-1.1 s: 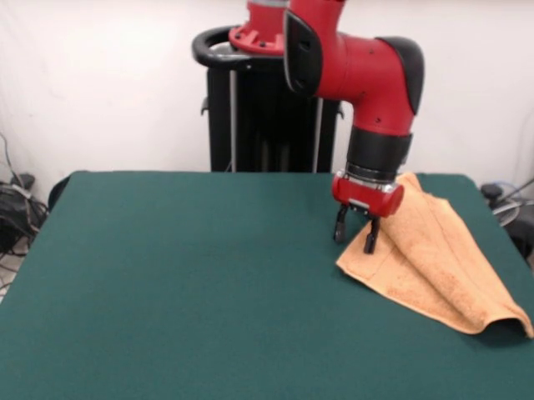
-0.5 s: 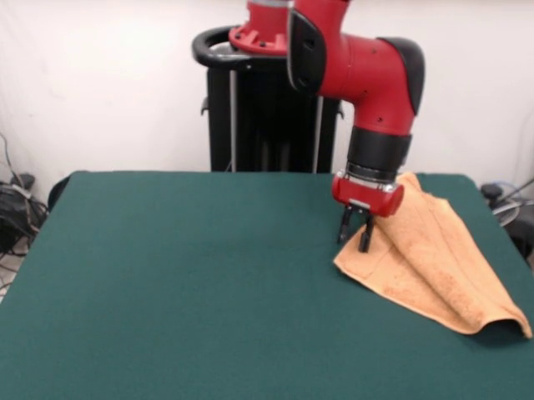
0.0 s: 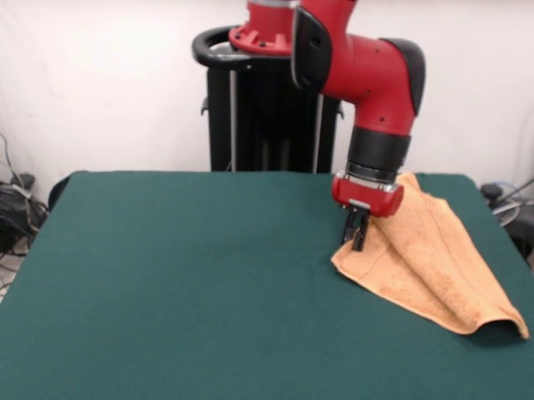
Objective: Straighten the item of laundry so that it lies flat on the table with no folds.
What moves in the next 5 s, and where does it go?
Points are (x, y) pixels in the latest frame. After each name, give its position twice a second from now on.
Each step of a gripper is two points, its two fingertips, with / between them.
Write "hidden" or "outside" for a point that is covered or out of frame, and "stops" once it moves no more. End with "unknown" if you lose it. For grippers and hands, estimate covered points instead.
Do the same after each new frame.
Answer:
orange towel: (424, 260) (422, 260) (373, 254) (317, 252) (315, 250) (316, 250) (319, 252) (318, 253) (313, 254) (307, 254) (303, 257)
gripper: (350, 247)/(350, 247) (347, 246)/(347, 246) (298, 226)/(298, 226) (249, 210)/(249, 210) (253, 209)/(253, 209) (266, 203)/(266, 203) (263, 184)/(263, 184) (268, 185)/(268, 185) (266, 176)/(266, 176) (265, 172)/(265, 172) (264, 191)/(264, 191)

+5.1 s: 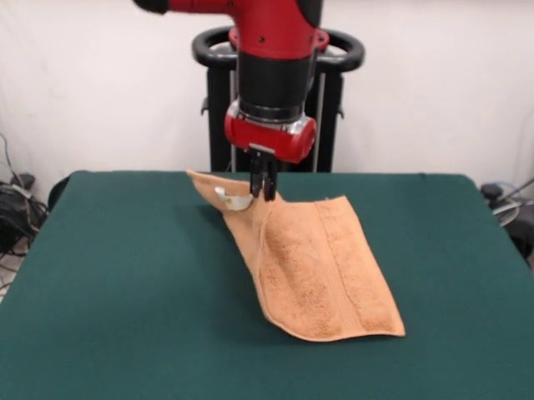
orange towel: (303, 258) (299, 260) (295, 263) (294, 266) (292, 266) (286, 266) (269, 281) (260, 290) stops
gripper: (264, 196)/(264, 196) (258, 216)/(258, 216) (243, 229)/(243, 229) (228, 235)/(228, 235) (209, 234)/(209, 234) (182, 235)/(182, 235) (192, 238)/(167, 237) (187, 237)/(156, 236) (184, 223)/(152, 221) (195, 159)/(161, 158) (196, 154)/(162, 153)

